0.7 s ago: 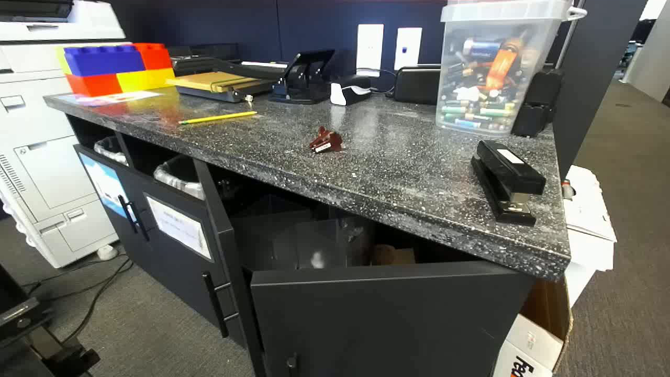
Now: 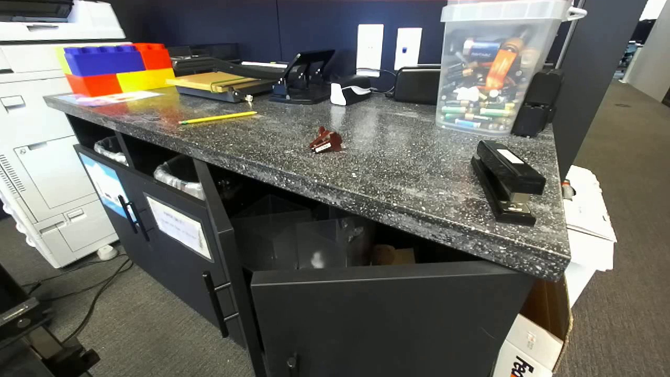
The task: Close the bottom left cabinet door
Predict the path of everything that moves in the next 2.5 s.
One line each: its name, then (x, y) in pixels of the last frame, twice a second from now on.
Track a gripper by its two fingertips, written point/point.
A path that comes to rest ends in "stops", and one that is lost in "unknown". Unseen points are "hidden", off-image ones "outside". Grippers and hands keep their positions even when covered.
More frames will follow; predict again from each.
black cabinet door with bar handle: (230, 271) (230, 271) (230, 271) (233, 272) (246, 273) (261, 268)
robot gripper: outside (111, 187)/(115, 182) (156, 225)/(159, 219) (199, 230)/(201, 223) (227, 224)/(230, 218) (246, 214)/(249, 208)

